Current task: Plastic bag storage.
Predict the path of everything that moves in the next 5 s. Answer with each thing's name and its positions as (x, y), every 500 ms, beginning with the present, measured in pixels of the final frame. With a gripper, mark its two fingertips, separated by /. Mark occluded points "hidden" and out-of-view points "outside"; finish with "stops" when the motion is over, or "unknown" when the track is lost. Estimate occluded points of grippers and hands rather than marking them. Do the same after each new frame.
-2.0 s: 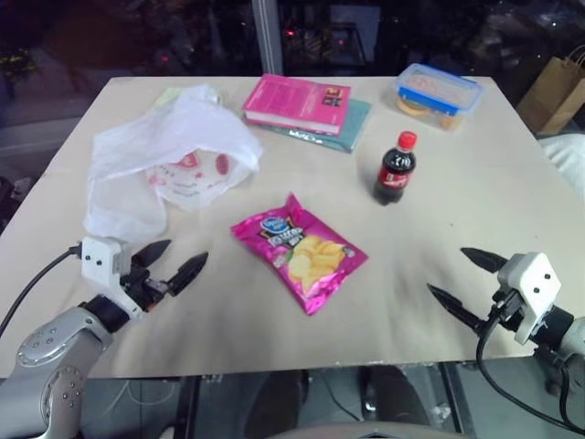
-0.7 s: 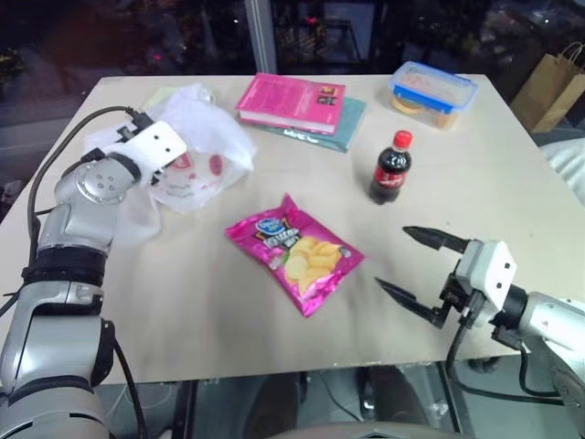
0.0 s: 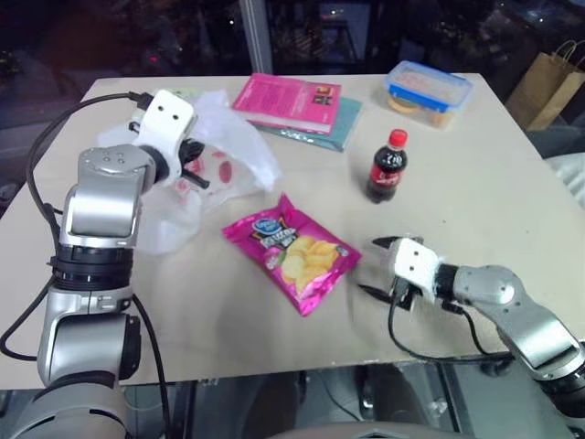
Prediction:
white plastic bag: (183, 169) (181, 169) (188, 165) (197, 165) (207, 172) (213, 178) (227, 190) (243, 189) (233, 194) stops
pink bag of chips: (295, 252) (293, 251) (314, 251) (320, 239) (308, 218) (291, 209) (278, 195) (259, 202) (248, 210) (255, 210) (258, 211)
left gripper: (197, 145)/(204, 147) (197, 141)/(203, 145) (219, 139)/(226, 142) (245, 135)/(250, 137) (259, 133)/(264, 136) (268, 143)/(271, 146) (295, 159)/(298, 162) (324, 139)/(327, 142) (303, 149)/(307, 151) (280, 146)/(284, 149) (278, 160)/(290, 170)
right gripper: (356, 285)/(371, 241) (322, 261)/(324, 218) (340, 244)/(341, 222) (341, 220)/(341, 209) (327, 193)/(328, 185) (309, 181)/(310, 173) (293, 169)/(295, 162) (275, 181)/(278, 172) (269, 197)/(281, 181) (327, 186)/(362, 164) (351, 182)/(391, 159)

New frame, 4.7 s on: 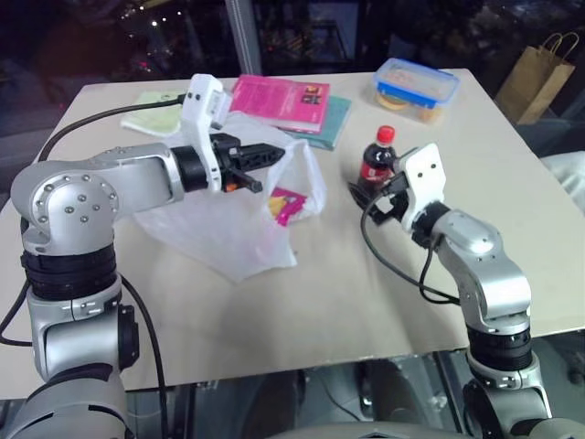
white plastic bag: (232, 194) (228, 191) (227, 190) (228, 190) (224, 188) (213, 189) (207, 194) (205, 192) (199, 187) (202, 183) (181, 179)
small cola bottle: (378, 166) (378, 166) (378, 166) (376, 163) (357, 153) (305, 160) (270, 189) (275, 184) (281, 176) (281, 168) (281, 168)
left gripper: (277, 147)/(285, 153) (278, 169)/(293, 182) (285, 190)/(301, 207) (276, 165)/(285, 173) (277, 140)/(282, 143) (286, 116)/(291, 119) (280, 98)/(284, 101) (264, 139)/(272, 146) (248, 249)/(265, 266) (277, 239)/(288, 245) (247, 202)/(252, 204)
right gripper: (347, 182)/(388, 158) (353, 181)/(393, 160) (359, 183)/(398, 163) (359, 173)/(392, 159) (336, 158)/(367, 147) (281, 170)/(309, 155) (249, 204)/(273, 187) (254, 195)/(277, 179) (260, 182)/(283, 169) (261, 173)/(283, 162) (261, 172)/(284, 163)

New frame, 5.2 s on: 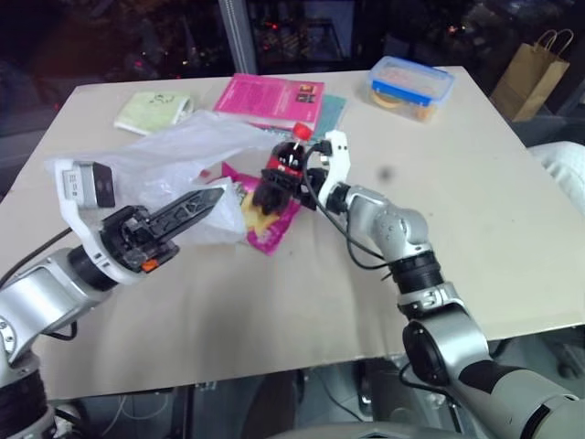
white plastic bag: (166, 177) (165, 178) (174, 186) (183, 194) (179, 197) (183, 193) (187, 188) (234, 112) (312, 101) (350, 162) (352, 190)
pink bag of chips: (252, 206) (252, 203) (256, 207) (260, 210) (253, 217) (256, 214) (260, 209) (287, 109) (356, 105) (393, 175) (393, 201)
small cola bottle: (282, 170) (273, 163) (255, 173) (236, 183) (213, 192) (210, 194) (210, 194) (248, 147) (312, 139) (343, 176) (343, 194)
left gripper: (220, 188)/(225, 190) (248, 184)/(252, 186) (263, 203)/(267, 205) (279, 222)/(282, 225) (266, 199)/(269, 202) (246, 181)/(251, 183) (232, 166)/(238, 168) outside (245, 42)/(250, 46) (271, 150)/(276, 153) (280, 224)/(288, 226)
right gripper: (261, 173)/(284, 164) (247, 172)/(271, 162) (235, 181)/(255, 168) (224, 190)/(239, 175) (235, 202)/(250, 184) (280, 182)/(292, 173) (311, 171)/(316, 166) (374, 56)/(378, 55) (442, 47)/(446, 44) (441, 176)/(458, 167) (430, 247)/(454, 230)

